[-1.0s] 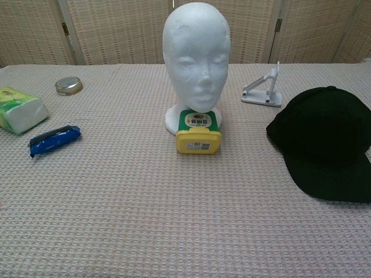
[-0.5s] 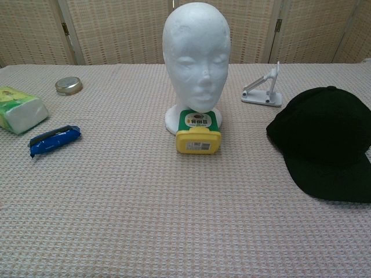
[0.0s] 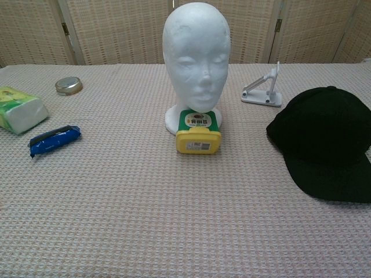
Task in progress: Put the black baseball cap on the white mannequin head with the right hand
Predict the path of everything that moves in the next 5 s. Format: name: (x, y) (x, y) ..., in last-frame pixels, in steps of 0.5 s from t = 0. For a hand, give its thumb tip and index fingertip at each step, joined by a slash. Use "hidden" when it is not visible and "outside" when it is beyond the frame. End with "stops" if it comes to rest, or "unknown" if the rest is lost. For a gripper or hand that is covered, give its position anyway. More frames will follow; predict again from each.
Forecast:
black baseball cap: (327, 142) (327, 142) (327, 142) (327, 142) (327, 142) (325, 139) (321, 106) (324, 71) (316, 18) (275, 0) (232, 0)
right robot hand: outside outside (370, 228)/(354, 168) (359, 218)/(336, 167) (344, 199)/(327, 161) (337, 188)/(331, 169) (347, 136)/(353, 128) (361, 100)/(367, 88) outside outside (259, 0)/(251, 0)

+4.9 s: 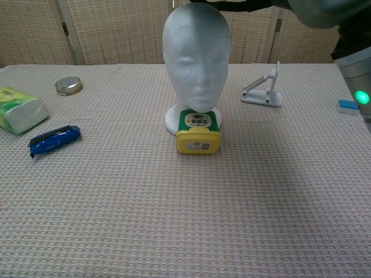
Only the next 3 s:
black baseball cap: (239, 0) (203, 0) (200, 11) (202, 40) stops
right robot hand: (270, 0)/(264, 0) (217, 0)/(202, 0) (211, 31)/(194, 14) (237, 64)/(219, 36) (304, 99)/(283, 23) outside outside

